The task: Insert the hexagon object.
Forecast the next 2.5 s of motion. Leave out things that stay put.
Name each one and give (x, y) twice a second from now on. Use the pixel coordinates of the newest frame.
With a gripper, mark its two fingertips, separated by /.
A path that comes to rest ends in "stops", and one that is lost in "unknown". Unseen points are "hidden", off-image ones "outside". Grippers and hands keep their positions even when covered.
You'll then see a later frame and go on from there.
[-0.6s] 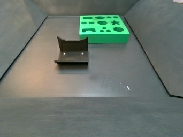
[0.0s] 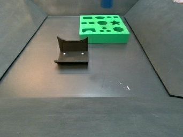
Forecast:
blue hexagonal peg: (107, 1) (118, 6) (122, 13) (120, 14) (118, 16) (117, 17)
robot gripper: outside outside (116, 2)/(131, 3) (114, 5)/(128, 6) (112, 10)/(125, 12) (110, 14)/(124, 15)

